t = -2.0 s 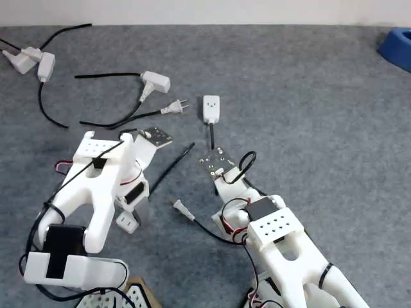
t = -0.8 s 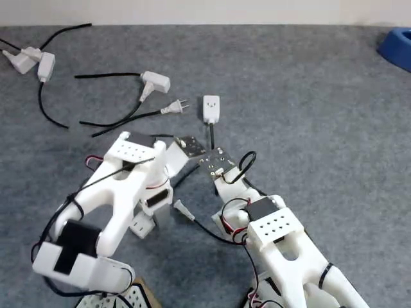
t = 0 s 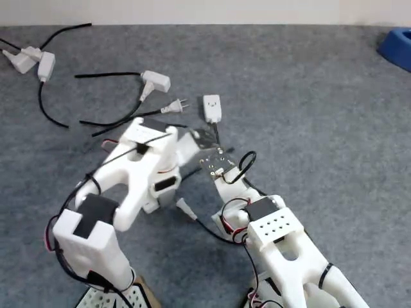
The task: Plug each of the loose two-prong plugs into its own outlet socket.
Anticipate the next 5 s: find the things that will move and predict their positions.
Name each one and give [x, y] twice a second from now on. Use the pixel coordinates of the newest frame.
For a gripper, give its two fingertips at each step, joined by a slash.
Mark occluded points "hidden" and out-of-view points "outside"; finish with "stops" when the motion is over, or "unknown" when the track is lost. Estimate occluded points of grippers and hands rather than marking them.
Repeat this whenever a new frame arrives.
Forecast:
white multi-outlet socket with black cord: [155, 201] [161, 205] [159, 189] [160, 195] [160, 200] stops
left gripper: [164, 207]/[148, 200] [171, 214]/[161, 207] [148, 189]/[143, 188] [154, 186]/[148, 186] [152, 180]/[147, 180] [103, 178]/[99, 179] [38, 189]/[33, 191] [26, 202]/[21, 203] [24, 210]/[18, 211] [64, 200]/[56, 203] [105, 190]/[95, 195]
right gripper: [217, 225]/[225, 217] [217, 225]/[225, 217] [197, 226]/[209, 212] [194, 221]/[204, 209] [192, 217]/[200, 207] [188, 218]/[194, 210] [184, 220]/[190, 212] [185, 218]/[192, 211] [186, 215]/[193, 208] [184, 208]/[190, 201] [181, 201]/[188, 194]

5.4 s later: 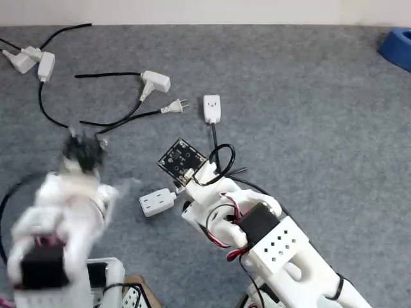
white two-prong plug with black cord: [182, 191] [170, 200] [164, 201] [162, 201] hidden hidden hidden hidden hidden [169, 201] [167, 199]
left gripper: [137, 182]/[125, 188] [168, 204]/[162, 196] [167, 203]/[164, 196] [166, 203]/[163, 196] [117, 184]/[111, 185] [83, 183]/[76, 185] [55, 187]/[49, 189] [44, 194]/[38, 194] [73, 184]/[68, 185] [117, 186]/[113, 189] [149, 192]/[145, 196]
right gripper: [179, 195]/[186, 188] [169, 203]/[175, 196] [165, 205]/[171, 197] [164, 205]/[170, 197] [166, 203]/[172, 195] [161, 202]/[168, 195] [155, 202]/[161, 194] [152, 202]/[159, 195] [151, 194]/[157, 187] [163, 202]/[170, 195] [165, 203]/[172, 195]

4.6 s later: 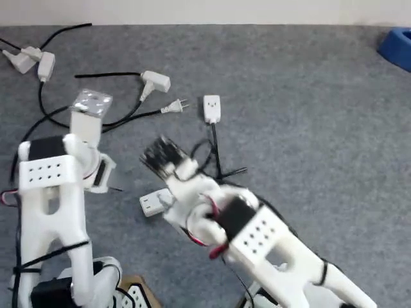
white two-prong plug with black cord: [169, 201] [167, 199] [169, 198] [169, 198] [169, 198] hidden [168, 195] [167, 196] [164, 197] [160, 197] hidden
left gripper: [126, 187]/[122, 191] [155, 193]/[150, 197] [166, 196]/[162, 200] [163, 194]/[158, 197] [159, 191]/[154, 194] [113, 177]/[108, 180] [78, 175]/[73, 177] [74, 182]/[69, 184] [74, 182]/[69, 184] [71, 183]/[66, 185] [70, 184]/[64, 185]
right gripper: [166, 205]/[173, 197] [165, 203]/[171, 195] [166, 202]/[173, 194] [166, 202]/[173, 194] [166, 202]/[173, 194] [167, 204]/[173, 197] [165, 201]/[171, 194] [162, 198]/[169, 191] [160, 200]/[166, 193] [156, 201]/[163, 194] [156, 201]/[162, 194]

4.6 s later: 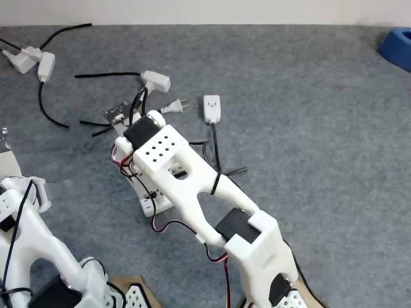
white multi-outlet socket with black cord: [157, 202] [157, 202] [157, 202] [157, 202] [157, 202] [157, 202] [157, 202] [157, 202] [156, 201] [153, 193] [152, 191]
left gripper: [70, 184]/[65, 185] [70, 184]/[64, 185] [69, 184]/[64, 185] [68, 184]/[63, 186] [67, 185]/[62, 187] [67, 186]/[62, 187] [66, 186]/[60, 188] [66, 187]/[60, 189] [65, 186]/[60, 188] [63, 186]/[58, 189] [62, 186]/[57, 189]
right gripper: [155, 201]/[162, 194] [156, 202]/[162, 194] [156, 202]/[162, 195] [156, 203]/[162, 196] [155, 202]/[162, 195] [156, 202]/[162, 195] [157, 202]/[163, 195] [157, 204]/[163, 197] [156, 200]/[163, 193] [153, 191]/[160, 184] [153, 190]/[160, 183]

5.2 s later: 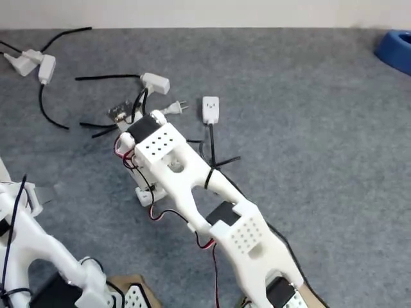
white multi-outlet socket with black cord: [152, 191] [152, 191] [158, 190] [161, 189] stops
left gripper: [62, 186]/[57, 189] [58, 189]/[53, 192] [59, 189]/[54, 192] [59, 189]/[54, 192] [59, 189]/[54, 192] [60, 189]/[55, 192] [62, 190]/[57, 193] [64, 191]/[59, 194] [62, 193]/[57, 197] [61, 195]/[56, 198] [59, 197]/[54, 200]
right gripper: [153, 191]/[161, 184] [153, 189]/[161, 182] [158, 192]/[168, 184] [161, 192]/[173, 184] [165, 195]/[179, 186] [172, 202]/[185, 191] [184, 215]/[192, 201] [195, 228]/[200, 210] [199, 231]/[202, 214] [197, 228]/[200, 216] [200, 222]/[204, 214]

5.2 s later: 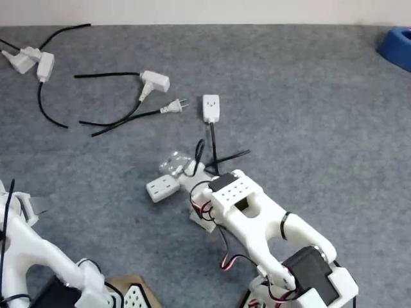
white two-prong plug with black cord: hidden hidden [163, 189] hidden hidden hidden [171, 201] [173, 201] hidden hidden hidden
left gripper: [58, 198]/[53, 201] [109, 188]/[103, 188] [161, 178]/[154, 176] [166, 185]/[161, 181] [172, 192]/[168, 186] [173, 194]/[169, 187] [172, 195]/[169, 187] [172, 195]/[168, 187] [140, 190]/[136, 186] [100, 184]/[95, 185] [87, 189]/[81, 190]
right gripper: [202, 219]/[208, 212] [183, 207]/[189, 200] [164, 194]/[171, 187] [164, 198]/[170, 191] [163, 203]/[169, 195] [167, 204]/[173, 196] [171, 204]/[177, 197] [172, 205]/[178, 197] [177, 201]/[183, 194] [183, 196]/[190, 188] [182, 188]/[189, 182]

